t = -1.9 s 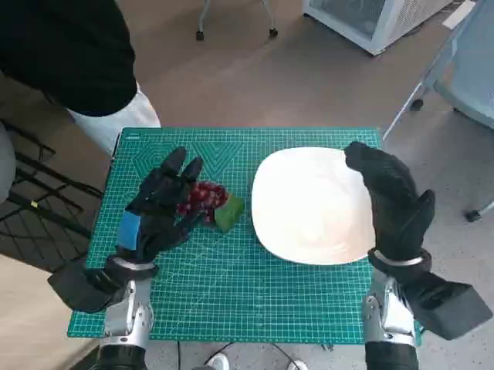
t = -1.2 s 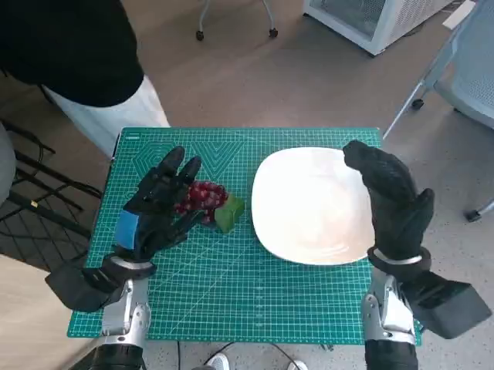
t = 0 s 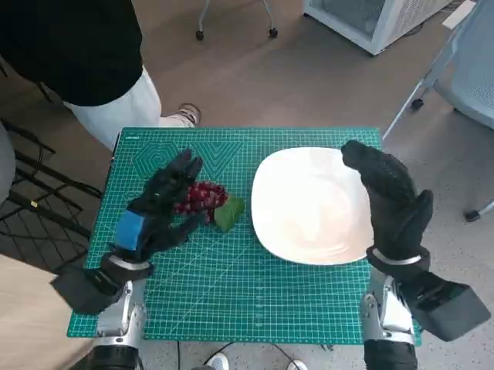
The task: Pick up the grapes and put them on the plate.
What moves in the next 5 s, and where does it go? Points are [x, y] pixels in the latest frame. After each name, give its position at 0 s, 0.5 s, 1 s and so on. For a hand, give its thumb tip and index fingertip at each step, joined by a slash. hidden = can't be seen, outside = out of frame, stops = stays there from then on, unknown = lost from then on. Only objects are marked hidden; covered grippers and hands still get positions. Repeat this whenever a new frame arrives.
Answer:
left robot hand: [202, 217]/[199, 160] [202, 230]/[205, 164] [202, 244]/[211, 167] [207, 244]/[222, 165] [212, 233]/[224, 161] [213, 226]/[224, 164] [211, 224]/[223, 170] [210, 221]/[222, 176] [210, 219]/[222, 177] [210, 217]/[222, 177] [210, 215]/[222, 178]

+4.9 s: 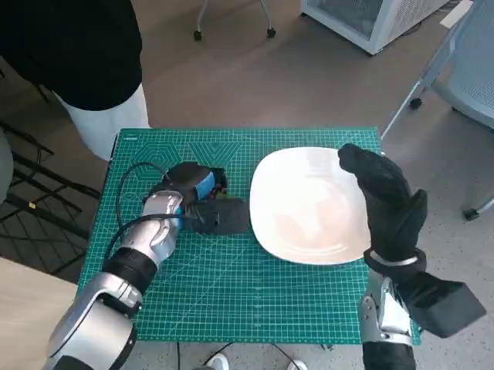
red grape bunch with green leaf: [207, 201] [207, 200] [207, 200] [205, 198] [204, 196] [203, 193] [204, 191] [224, 189] [262, 184] [292, 184] [312, 188]
left robot hand: [210, 215]/[222, 178] [210, 213]/[222, 178] [210, 213]/[222, 178] [208, 211]/[220, 177] [208, 211]/[220, 173] [207, 211]/[220, 169] [208, 210]/[221, 166] [226, 207]/[242, 162] [261, 200]/[283, 157] [289, 198]/[316, 155] [311, 199]/[340, 158]
right robot hand: [421, 192]/[346, 147] [420, 191]/[345, 146] [421, 190]/[346, 145] [421, 190]/[346, 145] [421, 190]/[346, 145] [422, 189]/[346, 144] [422, 188]/[347, 144] [423, 189]/[347, 143] [427, 191]/[350, 143] [435, 195]/[357, 145] [444, 200]/[366, 147]

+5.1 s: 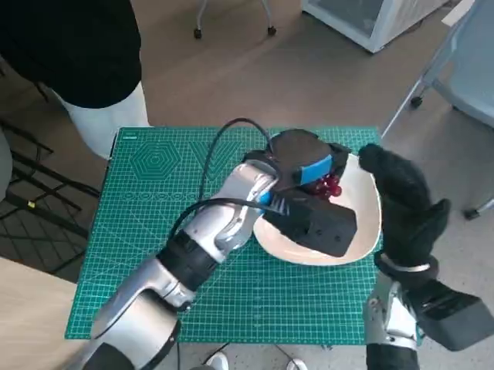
red grape bunch with green leaf: [316, 189] [317, 199] [318, 208] [318, 218] stops
left robot hand: [315, 199]/[345, 158] [315, 204]/[342, 164] [316, 209]/[339, 170] [316, 214]/[337, 177] [302, 211]/[326, 157] [280, 204]/[301, 135] [231, 179]/[232, 114] [201, 183]/[207, 132] [192, 194]/[210, 143] [185, 196]/[204, 142] [188, 201]/[205, 147]
right robot hand: [445, 201]/[367, 147] [446, 202]/[369, 147] [447, 203]/[371, 148] [448, 203]/[373, 148] [443, 202]/[369, 148] [438, 199]/[364, 146] [428, 193]/[357, 142] [418, 187]/[347, 138] stops

